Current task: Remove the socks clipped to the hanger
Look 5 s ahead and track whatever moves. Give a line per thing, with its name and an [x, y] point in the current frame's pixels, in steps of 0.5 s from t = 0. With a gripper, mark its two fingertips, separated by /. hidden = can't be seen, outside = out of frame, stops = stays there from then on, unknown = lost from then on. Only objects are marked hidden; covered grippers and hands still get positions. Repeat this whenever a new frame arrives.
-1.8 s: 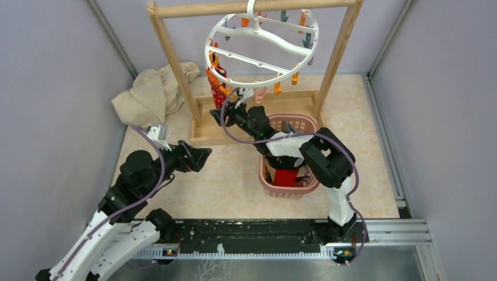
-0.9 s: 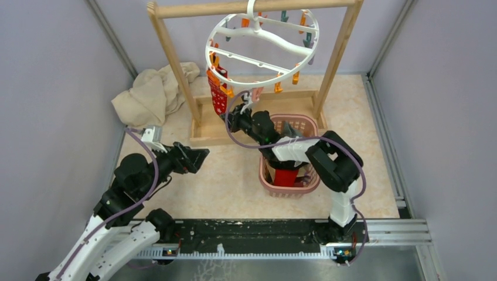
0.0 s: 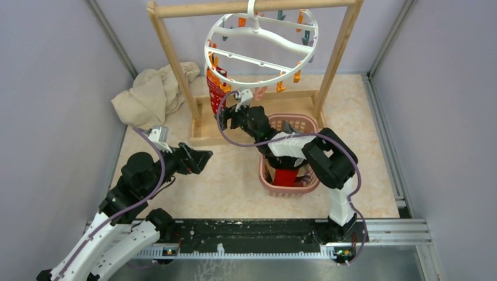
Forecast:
red Christmas sock: [217, 91] [218, 90] [217, 95] [221, 103] [234, 114] [241, 128] [245, 133] [248, 137] stops
white sock with black stripes: hidden hidden hidden hidden [211, 85] [220, 101] [224, 104] [227, 107] [228, 109] stops
robot's left gripper: [194, 149]/[211, 151] [194, 150]/[211, 152] [194, 150]/[211, 152] [195, 149]/[212, 151] [197, 144]/[215, 147] [210, 129]/[227, 137] [222, 116]/[238, 128] [216, 98]/[228, 108] [218, 98]/[227, 111] [217, 101]/[224, 116] [227, 100]/[231, 114]
robot's right gripper: [215, 115]/[229, 108] [214, 109]/[224, 105] [214, 104]/[215, 104] [217, 118]/[217, 118] [230, 127]/[230, 127] [237, 146]/[237, 146] [242, 153]/[242, 153] [244, 156]/[244, 156] [244, 157]/[244, 157] [246, 161]/[246, 160] [246, 161]/[246, 161]

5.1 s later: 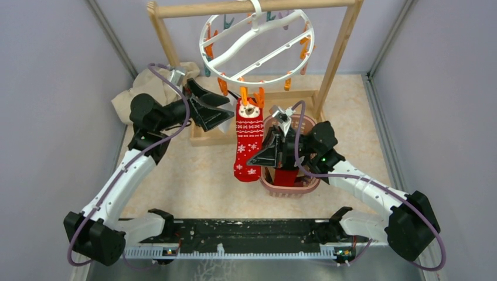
red Christmas sock: [249, 140] [246, 138] [243, 136] [245, 135] [244, 133] [249, 124] [253, 119] [252, 123] [252, 127] [251, 129] [249, 130]
robot's left gripper: [229, 99]/[233, 112] [237, 97]/[242, 109] [239, 91]/[244, 104] [241, 90]/[244, 100] [241, 88]/[243, 95] [240, 86]/[244, 93] [240, 86]/[244, 93] [244, 97]/[252, 107] [229, 115]/[241, 124] [224, 136]/[236, 144] [224, 144]/[234, 153]
robot's right gripper: [246, 161]/[246, 161] [243, 158]/[243, 157] [242, 157]/[242, 156] [242, 155]/[242, 155] [243, 153]/[243, 153] [245, 136]/[245, 136] [248, 128]/[248, 128] [255, 132]/[255, 132] [250, 144]/[251, 144] [244, 146]/[244, 146] [242, 146]/[242, 146]

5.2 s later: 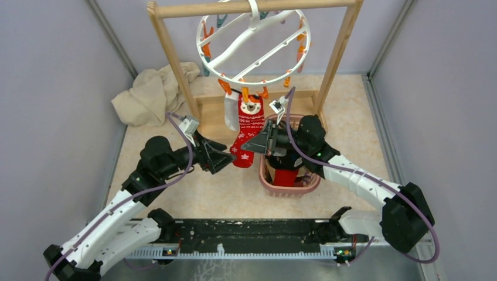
red Christmas sock: [249, 130] [248, 131] [244, 130] [241, 128] [239, 129] [238, 130] [238, 129] [237, 128] [236, 129] [231, 126] [229, 125]
white sock with black stripes: [232, 111] [224, 117] [226, 116] [227, 114] [224, 112] [223, 110] [226, 109] [225, 111] [227, 113] [224, 111] [222, 109]
robot's left gripper: [227, 147]/[236, 156] [230, 150]/[238, 160] [240, 154]/[240, 154] [238, 154]/[238, 154] [237, 153]/[237, 153] [237, 154]/[237, 154] [236, 154]/[236, 154] [234, 149]/[234, 149] [233, 150]/[233, 150] [227, 145]/[227, 145] [225, 145]/[225, 145]
robot's right gripper: [241, 146]/[241, 146] [239, 146]/[239, 146] [238, 148]/[238, 148] [248, 153]/[253, 149] [248, 125]/[252, 121] [231, 94]/[234, 89] [228, 86]/[232, 83] [231, 94]/[235, 88] [231, 100]/[235, 95] [238, 102]/[243, 95] [237, 99]/[242, 92]

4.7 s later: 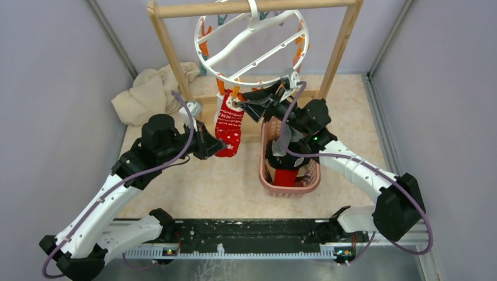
robot's left gripper: [226, 144]/[226, 144] [225, 145]/[225, 145] [226, 147]/[226, 147] [227, 149]/[227, 149] [227, 150]/[227, 150] [228, 151]/[228, 151] stops
robot's right gripper: [238, 101]/[243, 94] [236, 98]/[241, 91] [237, 90]/[242, 83] [239, 95]/[244, 89] [239, 93]/[244, 86] [234, 87]/[238, 81] [234, 87]/[237, 81] [235, 85]/[237, 80] [235, 84]/[237, 80] [235, 88]/[240, 78] [237, 88]/[241, 80]

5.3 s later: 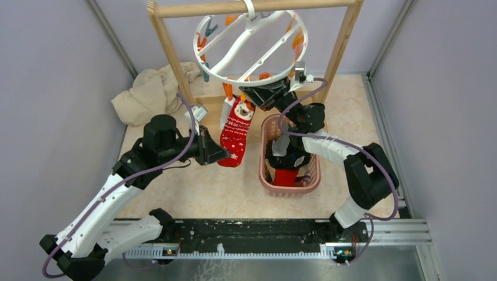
red Christmas sock: [237, 132] [221, 163] [228, 159] [241, 153] [255, 147] [269, 147] [276, 161] [281, 170] stops
white sock with black stripes: [228, 115] [231, 115] [224, 119] [222, 124] [220, 129] [225, 129] [226, 119] [224, 113] [219, 114] stops
white round clip hanger: [251, 44] [255, 40] [236, 46] [238, 46] stops
robot's left gripper: [231, 154]/[231, 154] [232, 154]/[232, 154] [233, 154]/[233, 154] [237, 149]/[237, 149] [249, 139]/[249, 139] [273, 143]/[273, 143] [283, 162]/[283, 162] [283, 171]/[284, 171] [276, 159]/[290, 165] [278, 158]/[295, 171] [264, 153]/[282, 172]
robot's right gripper: [241, 83]/[242, 82] [241, 84]/[242, 82] [241, 93]/[244, 86] [248, 111]/[253, 103] [281, 116]/[295, 108] [298, 120]/[317, 118] [305, 119]/[325, 118] [300, 124]/[320, 122] [298, 126]/[317, 123] [296, 126]/[316, 123] [294, 125]/[313, 122]

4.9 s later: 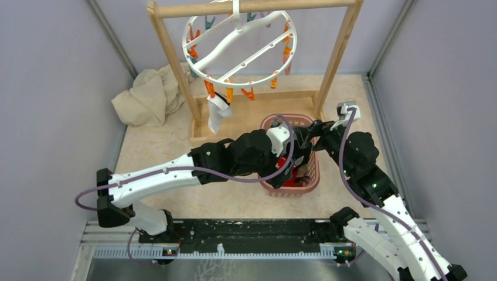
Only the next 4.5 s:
white sock with black stripes: [218, 112] [218, 114] [218, 110] [215, 110] [216, 111] [217, 110] [216, 108] [217, 107] [223, 110] [232, 113]
robot's left gripper: [273, 156]/[290, 174] [244, 142]/[263, 160] [225, 141]/[247, 151] [210, 144]/[230, 147] [197, 140]/[216, 139] [205, 130]/[222, 132] [197, 125]/[217, 125] [211, 121]/[224, 122] [222, 120]/[225, 121] [237, 125]/[238, 125]
robot's right gripper: [295, 125]/[314, 123] [291, 125]/[311, 121] [286, 125]/[304, 121] [286, 127]/[305, 123] [287, 129]/[305, 124] [287, 130]/[305, 126] stops

